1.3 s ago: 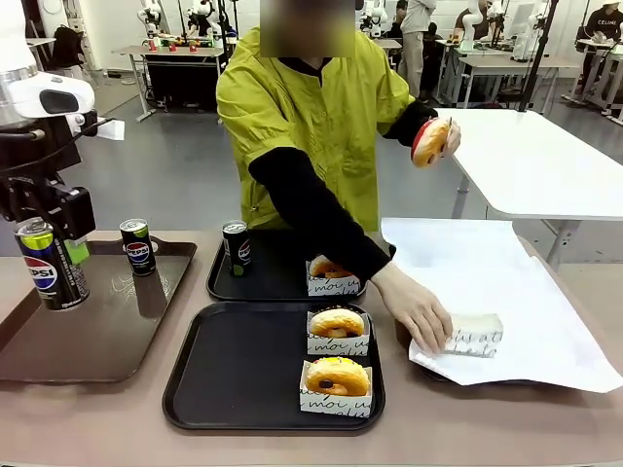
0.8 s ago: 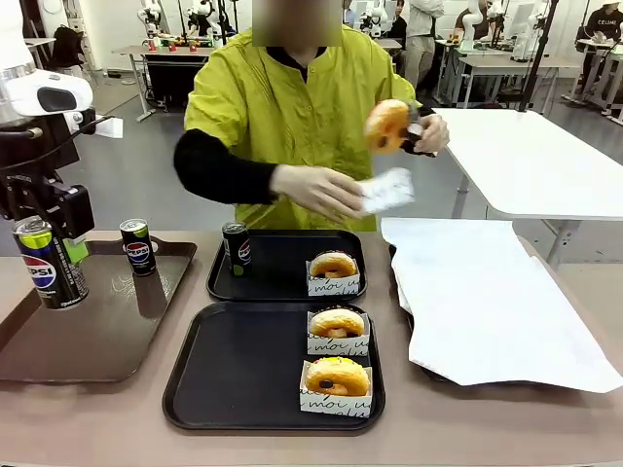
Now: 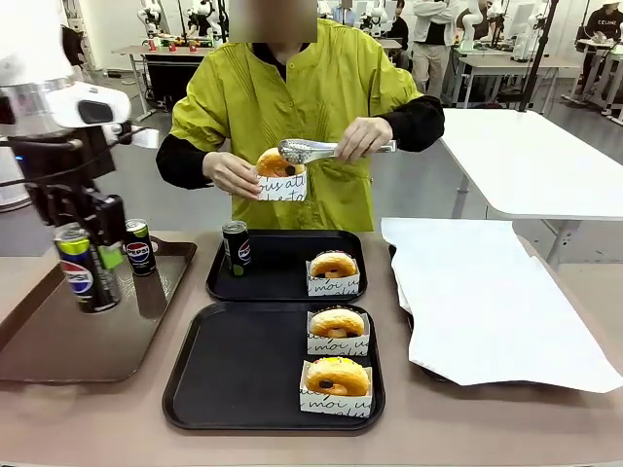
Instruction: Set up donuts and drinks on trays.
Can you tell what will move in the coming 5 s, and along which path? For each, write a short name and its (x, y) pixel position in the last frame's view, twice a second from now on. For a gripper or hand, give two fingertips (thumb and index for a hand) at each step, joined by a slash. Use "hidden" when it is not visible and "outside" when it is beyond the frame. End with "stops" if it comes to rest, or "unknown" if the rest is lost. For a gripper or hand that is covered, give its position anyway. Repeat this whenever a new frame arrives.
black and green Pepsi can: (88, 269) (65, 262) (43, 256) (41, 255) (119, 274) (187, 294) (214, 317) (220, 323) stops
donut with red icing: (279, 167) (300, 193) (320, 219) (337, 240) stops
white printed paper donut holder: (280, 184) (300, 207) (319, 230) (335, 248) stops
metal tongs: (336, 150) (373, 139) (411, 128) (436, 120) (412, 124) (392, 127) (386, 131) (387, 138) stops
human hand on the left: (256, 168)/(260, 184) (277, 193)/(281, 207) (298, 218)/(302, 231) (315, 238)/(319, 250) outside outside outside outside outside outside outside
human hand on the right: (343, 139)/(337, 156) (372, 136)/(371, 148) (402, 132)/(404, 141) (421, 131)/(427, 136) (400, 136)/(407, 139) (382, 142)/(390, 143) (377, 145)/(384, 147) (377, 148)/(385, 155) stops
robot's left gripper: (111, 265)/(84, 255) (181, 271)/(158, 258) (54, 244)/(33, 231) (51, 245)/(30, 233) (125, 254)/(102, 242) (211, 291)/(188, 279) (233, 315)/(212, 302) (243, 325)/(215, 307) (246, 323)/(213, 302) (233, 307)/(194, 285) (233, 288)/(185, 273)

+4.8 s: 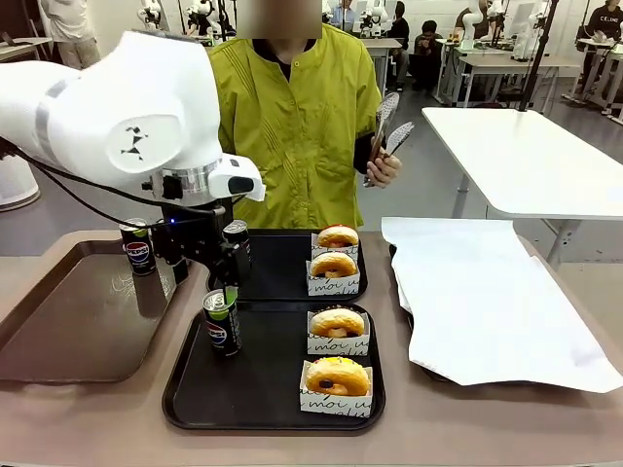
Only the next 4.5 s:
robot's left gripper: (231, 299)/(186, 281) (233, 288)/(184, 273) (234, 292)/(186, 277) (174, 248)/(125, 242) (81, 215)/(30, 218) (37, 206)/(14, 238) outside outside outside outside

